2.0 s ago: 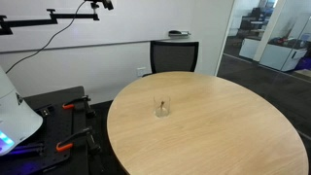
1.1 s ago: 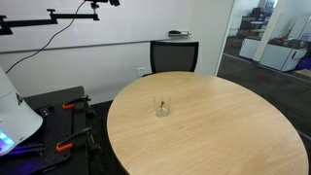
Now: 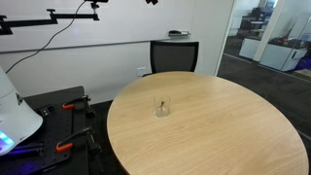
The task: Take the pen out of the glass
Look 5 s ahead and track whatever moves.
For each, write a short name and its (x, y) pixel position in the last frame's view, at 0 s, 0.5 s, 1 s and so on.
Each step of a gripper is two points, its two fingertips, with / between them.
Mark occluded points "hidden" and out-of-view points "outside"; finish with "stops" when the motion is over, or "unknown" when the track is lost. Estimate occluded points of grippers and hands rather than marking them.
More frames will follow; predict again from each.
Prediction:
gripper: (151, 1)/(156, 3) (152, 0)/(159, 1) (149, 13)/(165, 9) (147, 37)/(167, 31) (153, 54)/(172, 50) (154, 58)/(172, 53) (152, 64)/(171, 61) (146, 72)/(165, 72) (147, 83)/(164, 83) (150, 90)/(164, 90) (153, 92)/(166, 92)

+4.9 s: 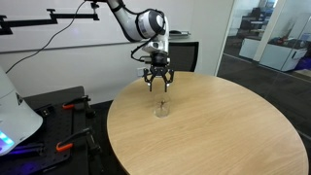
orange and black pen: (162, 107) (162, 107) (162, 107) (162, 107) (162, 107) (162, 107) (160, 100) (158, 94) (158, 85) (159, 72) (160, 59)
gripper: (152, 92)/(165, 92) (156, 93)/(169, 93) (157, 97)/(170, 97) (157, 101)/(169, 101) (161, 102)/(169, 102) (162, 103)/(168, 103) (164, 103)/(166, 103) (161, 96)/(164, 96) (156, 79)/(159, 79) (162, 57)/(164, 57) (165, 51)/(166, 50)

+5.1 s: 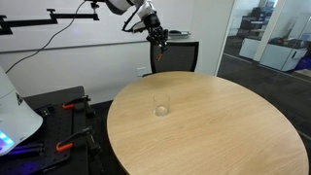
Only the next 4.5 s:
orange and black pen: (160, 56) (160, 56) (160, 64) (154, 68) (153, 72) (153, 75) (153, 80) (153, 86) (154, 88) (154, 88)
gripper: (164, 51)/(166, 50) (164, 52)/(166, 51) (167, 60)/(168, 60) (163, 66)/(163, 65) (161, 68)/(162, 67) (162, 74)/(162, 74) (162, 79)/(162, 79) (160, 80)/(162, 78) (161, 68)/(164, 64) (150, 48)/(155, 47)

